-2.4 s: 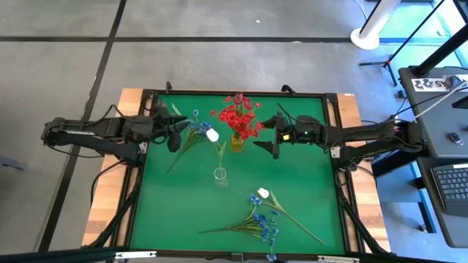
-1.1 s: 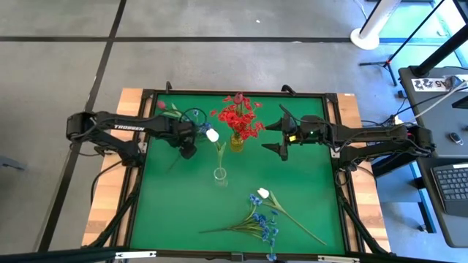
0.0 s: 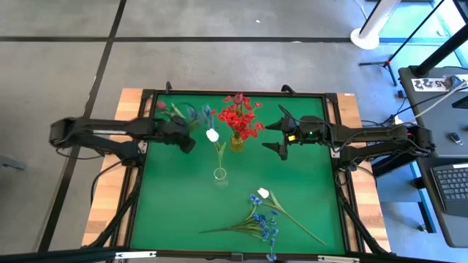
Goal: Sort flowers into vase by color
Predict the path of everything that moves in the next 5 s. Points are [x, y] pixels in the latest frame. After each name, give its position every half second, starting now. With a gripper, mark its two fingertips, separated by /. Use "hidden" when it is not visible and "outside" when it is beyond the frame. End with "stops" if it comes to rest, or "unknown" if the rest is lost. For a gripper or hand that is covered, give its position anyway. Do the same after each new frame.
blue flower bunch: [195, 124] [176, 108] [176, 130] [189, 147] [216, 151] [226, 158] [230, 166] stops
robot's left gripper: [186, 138]/[186, 138] [183, 122]/[183, 122] [184, 151]/[184, 152] [199, 163]/[199, 164] [221, 163]/[221, 163] [224, 161]/[224, 163] [219, 163]/[219, 175] [199, 157]/[199, 171] [184, 149]/[186, 160] [189, 153]/[191, 163] [191, 155]/[193, 164]
robot's right gripper: [262, 143]/[265, 128] [262, 143]/[265, 127] [262, 142]/[265, 127] [261, 140]/[266, 125] [261, 139]/[265, 124] [261, 139]/[266, 124] [261, 139]/[265, 124] [262, 143]/[264, 128] [269, 177]/[270, 162] [275, 207]/[278, 189] [281, 218]/[287, 201]

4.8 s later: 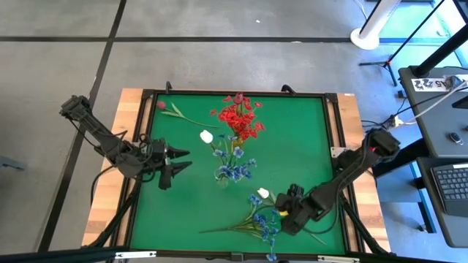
white tulip: [284, 210] [284, 210] [282, 210] [277, 175] [271, 166] [266, 158] [256, 156] [251, 154] [250, 157] [250, 158] [244, 159]
robot's left gripper: [190, 154]/[192, 163] [193, 159]/[196, 167] [194, 159]/[196, 168] [195, 160]/[196, 169] [197, 166]/[192, 180] [230, 168]/[230, 183] [247, 169]/[247, 182] [247, 169]/[247, 182] [246, 170]/[246, 181] [248, 171]/[249, 178] [246, 178]/[246, 178]
robot's right gripper: [279, 219]/[283, 202] [283, 213]/[287, 198] [285, 203]/[285, 203] [279, 177]/[279, 177] [268, 172]/[268, 172] [260, 168]/[260, 168] [254, 168]/[254, 168] [246, 166]/[246, 166] [246, 168]/[246, 168] stops

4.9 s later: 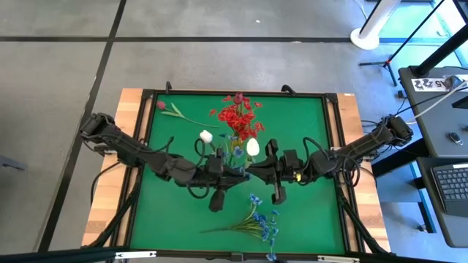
white tulip: [250, 159] [217, 158] [207, 157] [209, 150] [212, 144] [213, 148] [214, 153] [211, 161] [206, 170] stops
robot's left gripper: [248, 177]/[248, 177] [227, 179]/[227, 179] [213, 176]/[213, 176] [209, 169]/[209, 169] [220, 161]/[220, 161] [220, 160]/[220, 160] [220, 167]/[220, 167] [219, 168]/[219, 172] [213, 170]/[213, 179] [197, 170]/[196, 179] [189, 187]/[187, 196]
robot's right gripper: [246, 169]/[246, 169] [253, 183]/[250, 175] [264, 191]/[264, 180] [267, 189]/[267, 180] [271, 175]/[271, 167] stops

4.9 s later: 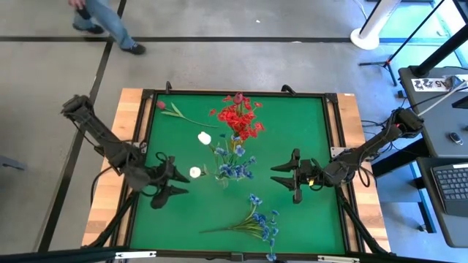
robot's left gripper: [189, 183]/[188, 192] [197, 204]/[195, 213] [212, 221]/[209, 231] [220, 219]/[218, 229] [221, 217]/[219, 227] [222, 219]/[221, 228] [237, 221]/[236, 230] [231, 224]/[230, 233] [230, 220]/[229, 229] [231, 219]/[231, 225] [230, 224]/[230, 224]

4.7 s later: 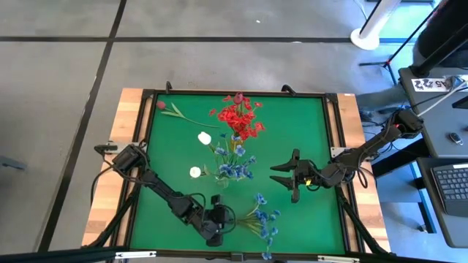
white tulip: [205, 173] [205, 173] [205, 173] [205, 173] [205, 170] [207, 164] stops
blue flower bunch: [254, 223] [250, 219] [235, 212] [213, 210] [197, 196] [220, 174] [231, 176] [235, 178] [234, 180] [232, 179] [226, 175]
robot's left gripper: [231, 221]/[231, 222] [227, 221]/[227, 221] [204, 210]/[204, 210] [211, 219]/[211, 219] [197, 206]/[197, 206] [209, 190]/[209, 190] [216, 193]/[216, 193] [219, 189]/[219, 189] [217, 193]/[216, 197] [191, 182]/[191, 190] [183, 172]/[185, 179]
robot's right gripper: [270, 177]/[270, 169] [270, 177]/[271, 169] [270, 177]/[271, 169] [270, 177]/[271, 169] [273, 181]/[272, 172] [262, 194]/[260, 184] [233, 193]/[230, 177] [223, 198]/[220, 182] [221, 190]/[221, 189] [226, 184]/[226, 182] [222, 169]/[222, 168]

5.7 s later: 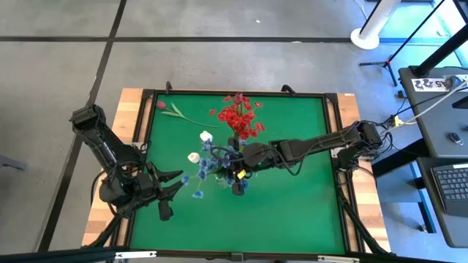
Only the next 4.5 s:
blue flower bunch: [216, 168] [215, 171] [214, 174] stops
robot's left gripper: [183, 172]/[186, 179] [183, 172]/[186, 179] [183, 172]/[186, 179] [181, 165]/[184, 172] [164, 111]/[168, 115] [157, 92]/[164, 94] [179, 107]/[185, 110] [175, 112]/[180, 113] [169, 117]/[175, 117] [171, 115]/[176, 114]
robot's right gripper: [213, 171]/[212, 170] [214, 179]/[214, 166] [225, 182]/[224, 162] [242, 189]/[240, 166] [250, 193]/[248, 170] [251, 188]/[251, 166] [253, 188]/[253, 166] [256, 186]/[257, 165] stops

